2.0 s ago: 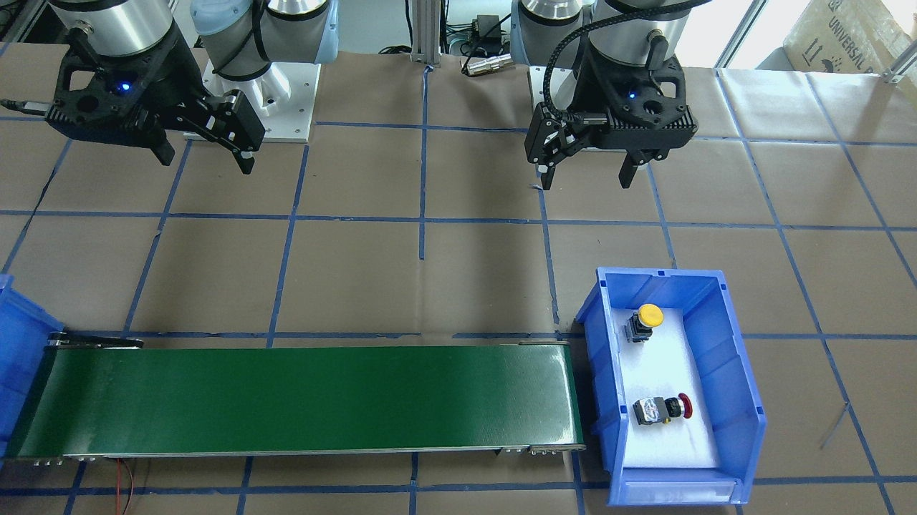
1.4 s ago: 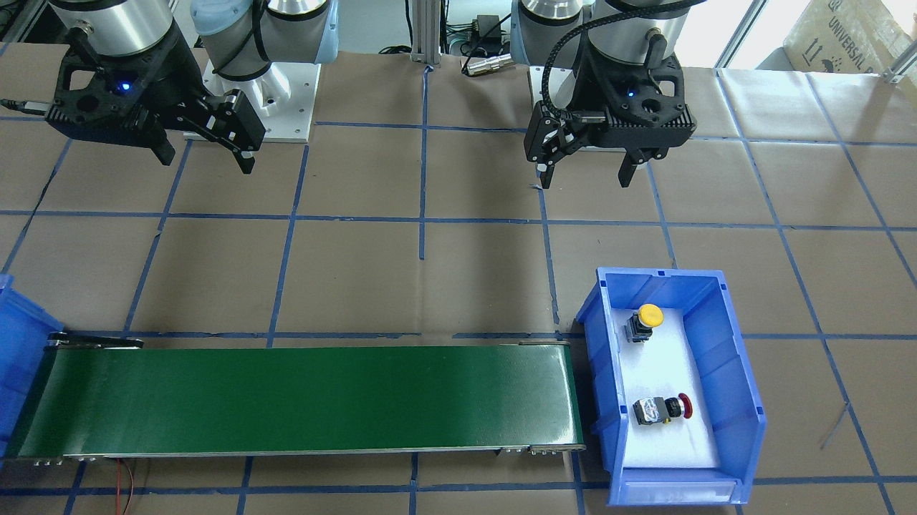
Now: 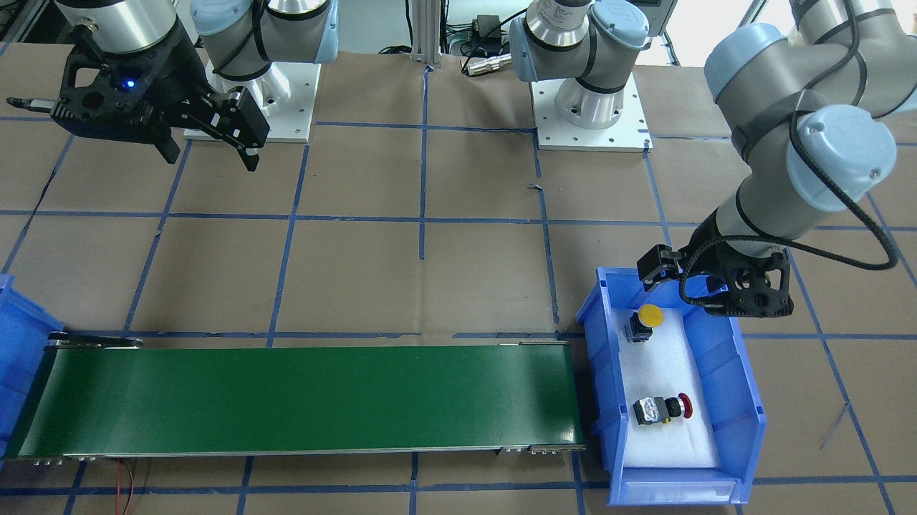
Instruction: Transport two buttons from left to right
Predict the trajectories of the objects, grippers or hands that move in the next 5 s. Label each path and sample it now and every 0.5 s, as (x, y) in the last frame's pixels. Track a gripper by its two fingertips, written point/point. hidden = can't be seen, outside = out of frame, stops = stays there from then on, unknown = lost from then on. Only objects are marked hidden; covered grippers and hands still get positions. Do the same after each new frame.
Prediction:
yellow push button: (645, 322) (645, 322) (645, 322) (647, 322) (650, 322) (612, 342) (575, 361) (538, 377) (511, 385) (505, 385) (498, 385)
robot's left gripper: (703, 286)/(645, 285) (695, 325)/(641, 325) (678, 325)/(627, 326) (665, 324)/(628, 324) (666, 324)/(642, 324) (687, 332)/(660, 332) (598, 353)/(571, 352) (534, 382)/(507, 379) (524, 383)/(497, 380) (542, 382)/(482, 377) (597, 371)/(529, 365)

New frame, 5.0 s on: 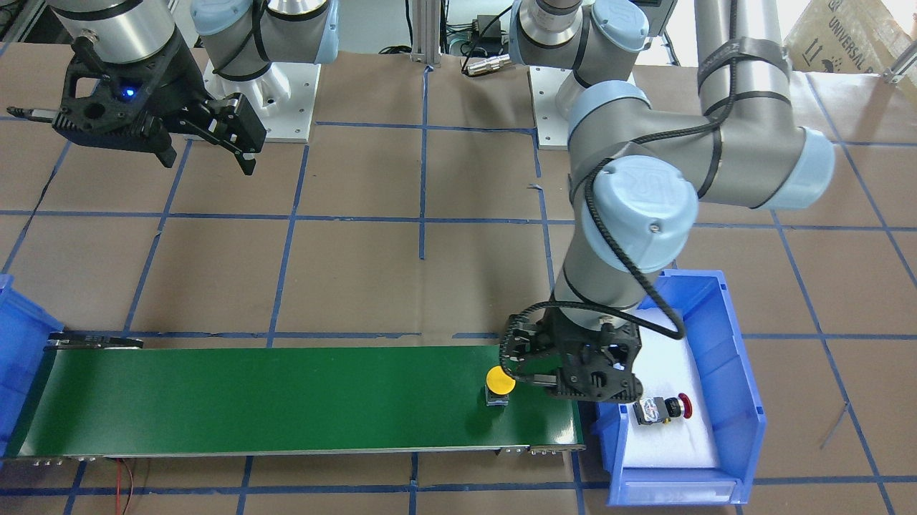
yellow push button: (499, 385) (489, 385) (480, 386) (471, 386) (463, 386) (455, 386) (446, 386) (437, 386) (430, 387) (423, 387) (415, 388)
red push button: (663, 409) (663, 409) (663, 409) (663, 409) (663, 409) (656, 398) (641, 375) (622, 357) (588, 369) (554, 381) (522, 392)
robot's left gripper: (593, 370)/(525, 364) (677, 390)/(610, 369) (714, 406)/(659, 366) (696, 418)/(658, 368) (691, 434)/(657, 384) (678, 425)/(661, 399) (703, 391)/(688, 372) (637, 359)/(623, 338) (591, 368)/(571, 356) (532, 376)/(510, 374) (526, 380)/(506, 380)
robot's right gripper: (248, 170)/(175, 164) (250, 170)/(177, 164) (248, 173)/(174, 168) (247, 187)/(173, 184) (246, 196)/(172, 193) (246, 196)/(171, 193) (246, 195)/(171, 191) (241, 198)/(166, 194) (219, 217)/(146, 211) (205, 225)/(132, 218) (206, 222)/(133, 215)

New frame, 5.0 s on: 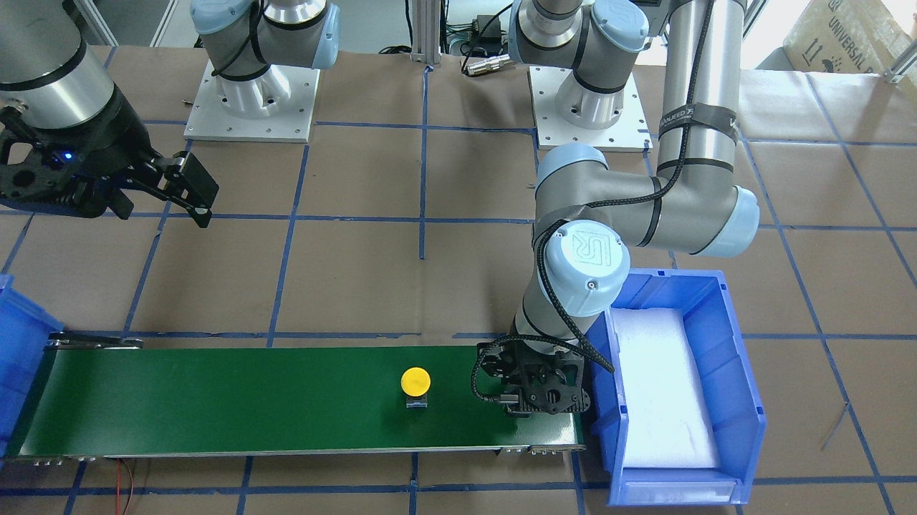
yellow push button: (415, 388) (403, 388) (393, 388) (384, 388) (376, 388) (369, 388) (362, 388) (351, 389) (342, 389) (334, 389) (327, 389)
red push button: (521, 392) (523, 396) (516, 397) (508, 398) (501, 398) (495, 398) (488, 398) (477, 398) (468, 398) (462, 398) (455, 398)
robot's left gripper: (526, 380)/(505, 380) (530, 380)/(510, 380) (550, 384)/(506, 385) (585, 290)/(518, 289) (603, 195)/(533, 192) (609, 181)/(540, 179) (624, 181)/(555, 180) stops
robot's right gripper: (206, 222)/(133, 215) (207, 222)/(135, 215) (213, 218)/(141, 212) (226, 224)/(153, 220) (245, 281)/(177, 280) (272, 337)/(208, 339) (285, 354)/(225, 357) stops

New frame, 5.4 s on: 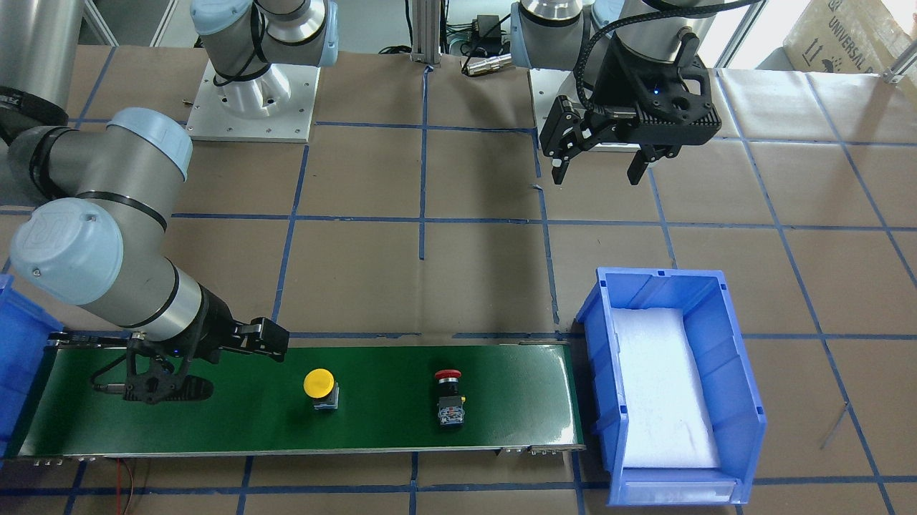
yellow push button: (321, 389) (311, 389) (301, 389) (294, 389) (286, 389) (278, 390) (270, 391) (262, 391) (254, 391) (245, 391) (236, 391)
red push button: (450, 398) (440, 398) (431, 398) (423, 398) (415, 398) (408, 399) (400, 399) (392, 399) (384, 399) (376, 399) (367, 399)
robot's right gripper: (283, 356)/(223, 358) (282, 359)/(222, 361) (282, 361)/(222, 364) (283, 361)/(223, 363) (287, 360)/(228, 363) (293, 360)/(235, 363) (292, 367)/(233, 370) (287, 374)/(228, 376) (287, 375)/(229, 377) (279, 377)/(219, 379) (265, 394)/(206, 393)

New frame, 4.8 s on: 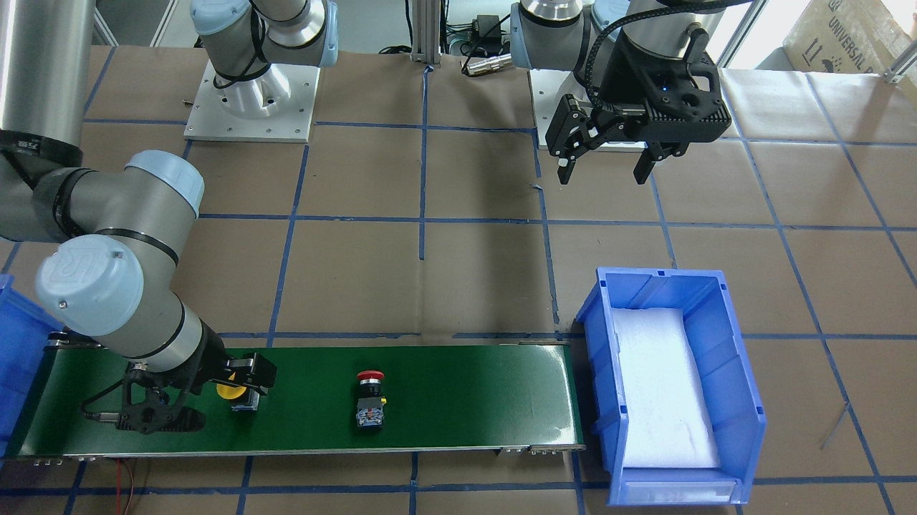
red push button: (370, 399) (363, 399) (356, 399) (347, 400) (339, 400) (329, 401) (319, 401) (309, 401) (302, 401) (295, 402) (284, 402)
robot's right gripper: (267, 388)/(207, 388) (259, 401)/(213, 399) (235, 397)/(212, 396) (161, 402)/(135, 401) outside outside outside outside outside outside (46, 388)/outside

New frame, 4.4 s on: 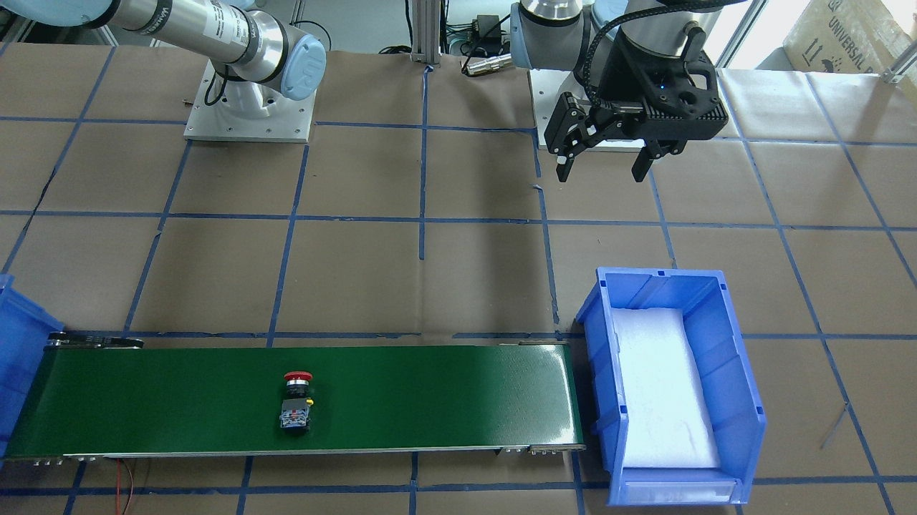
red push button: (297, 402) (286, 402) (275, 402) (263, 404) (249, 407) (214, 408) (75, 391) (0, 382) hidden hidden hidden
robot's right gripper: outside (20, 390)/outside (174, 380)/(100, 406) (280, 391)/(215, 414) (280, 405)/(228, 422) (245, 426)/(215, 433) (98, 427)/(63, 431) outside outside outside outside

